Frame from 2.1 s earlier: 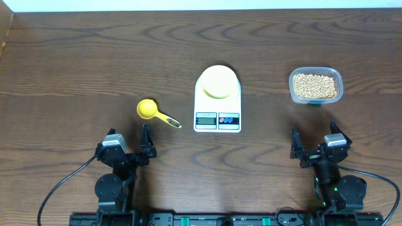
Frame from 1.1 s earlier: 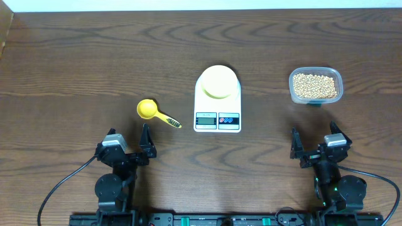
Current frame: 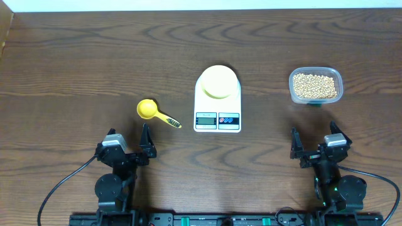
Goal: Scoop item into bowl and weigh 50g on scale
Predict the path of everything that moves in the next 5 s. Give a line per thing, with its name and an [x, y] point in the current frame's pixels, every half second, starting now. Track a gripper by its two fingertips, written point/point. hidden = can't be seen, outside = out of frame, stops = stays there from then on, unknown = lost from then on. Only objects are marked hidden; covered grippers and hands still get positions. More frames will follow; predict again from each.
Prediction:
robot's left gripper: [115, 130]/[145, 126] [116, 130]/[146, 126] [121, 130]/[149, 126] [124, 132]/[152, 129] [121, 127]/[149, 123] [122, 122]/[150, 114] [117, 118]/[145, 108] [120, 117]/[147, 108] [122, 123]/[149, 113] [125, 128]/[152, 118] [125, 132]/[150, 122]

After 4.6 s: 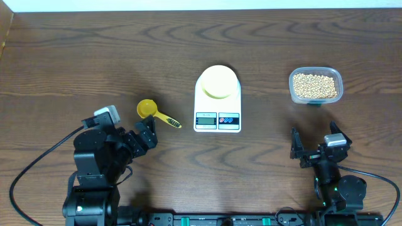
yellow measuring scoop: [156, 113] [156, 113] [156, 113] [156, 113] [156, 113] [156, 113] [155, 117] [149, 115] [148, 121] [150, 129] [150, 131]
robot's left gripper: [125, 129]/[152, 118] [122, 134]/[147, 123] [113, 136]/[137, 118] [110, 138]/[133, 118] [121, 126]/[137, 110] [138, 120]/[144, 113] [141, 118]/[142, 117] [132, 116]/[133, 115] [128, 133]/[129, 132] [131, 134]/[132, 133] [132, 136]/[133, 135]
robot's right gripper: [294, 128]/[329, 123] [294, 128]/[329, 123] [294, 128]/[329, 123] [294, 128]/[329, 123] [294, 128]/[329, 123] [294, 128]/[329, 123] [294, 128]/[329, 123] [294, 128]/[329, 123] [294, 128]/[329, 123] [274, 140]/[287, 135] [271, 144]/[279, 140]

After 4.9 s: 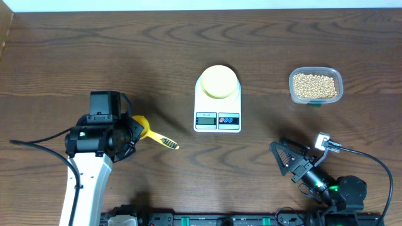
yellow measuring scoop: [150, 131] [151, 130] [153, 129] [166, 129] [181, 130] [191, 131] [197, 133] [203, 134] stops
robot's left gripper: [132, 136]/[133, 135] [133, 137]/[134, 136] [135, 137]/[136, 136] [149, 137]/[149, 136] [164, 134]/[164, 133] [179, 136]/[180, 135] [184, 136]/[185, 136] [186, 137]/[187, 137] stops
robot's right gripper: [272, 144]/[280, 139] [268, 132]/[274, 136] [233, 139]/[241, 140] [224, 141]/[234, 144] [205, 146]/[217, 147] [203, 140]/[210, 143] [204, 140]/[208, 141] [205, 140]/[207, 141] [207, 137]/[209, 138] stops

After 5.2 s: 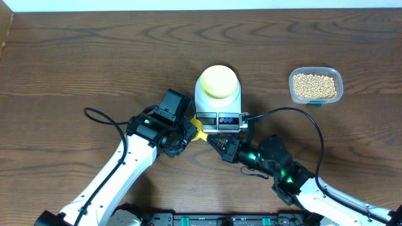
yellow measuring scoop: [203, 134] [216, 138] [226, 140] [238, 138] [249, 138] [260, 130] [295, 86] [308, 82] [313, 80] [316, 79] [317, 78]
robot's left gripper: [184, 142]/[191, 133] [171, 142]/[184, 125] [166, 142]/[180, 125] [163, 145]/[177, 129] [159, 149]/[180, 126] [160, 148]/[180, 124] [190, 121]/[191, 121] [221, 122]/[222, 122] [227, 123]/[228, 123] [223, 117]/[223, 117] [222, 118]/[223, 118]
robot's right gripper: [208, 137]/[208, 137] [220, 143]/[220, 143] [233, 142]/[233, 142] [247, 140]/[247, 140] [260, 143]/[260, 143] [272, 135]/[272, 135] [305, 93]/[305, 93] [315, 88]/[315, 88] [320, 86]/[320, 86] [323, 85]/[323, 85] [323, 85]/[323, 85]

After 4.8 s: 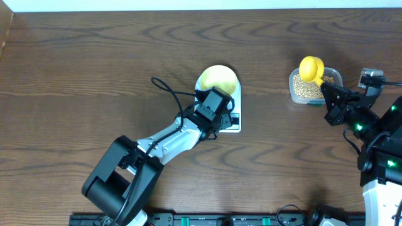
yellow measuring scoop: [317, 78] [317, 78] [317, 78] [317, 78] [317, 79] [315, 83] [313, 88] [311, 92] [309, 96] [309, 97] [308, 99]
robot's left gripper: [222, 118]/[223, 118] [223, 118]/[223, 118] [223, 118]/[224, 118] [226, 122]/[227, 121] [214, 121]/[215, 121] [180, 123]/[181, 123] [191, 109]/[192, 109] [226, 116]/[227, 115] [223, 119]/[224, 118] [223, 121]/[224, 121] [225, 118]/[225, 118]
robot's right gripper: [323, 85]/[323, 85] [323, 85]/[323, 85] [323, 85]/[323, 85] [323, 85]/[323, 85] [323, 85]/[323, 85] [320, 85]/[320, 85] [316, 92]/[316, 92] [313, 98]/[313, 98] stops

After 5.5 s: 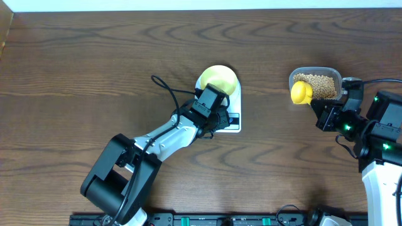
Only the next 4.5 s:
yellow measuring scoop: [308, 99] [308, 100] [305, 101] [300, 102] [298, 104] [298, 107] [298, 107] [298, 107] [298, 107] [299, 101]
robot's left gripper: [222, 119]/[223, 119] [222, 119]/[223, 119] [208, 111]/[211, 111] [135, 105]/[167, 104] [131, 94]/[161, 114] [144, 93]/[168, 116] [145, 92]/[169, 116] [147, 97]/[169, 120] stops
robot's right gripper: [312, 101]/[312, 101] [312, 102]/[312, 102] [310, 103]/[310, 103] [304, 105]/[304, 105] [303, 106]/[303, 106] [302, 109]/[302, 109] [302, 109]/[302, 109] [302, 109]/[302, 109] [302, 110]/[302, 110] [305, 101]/[305, 101]

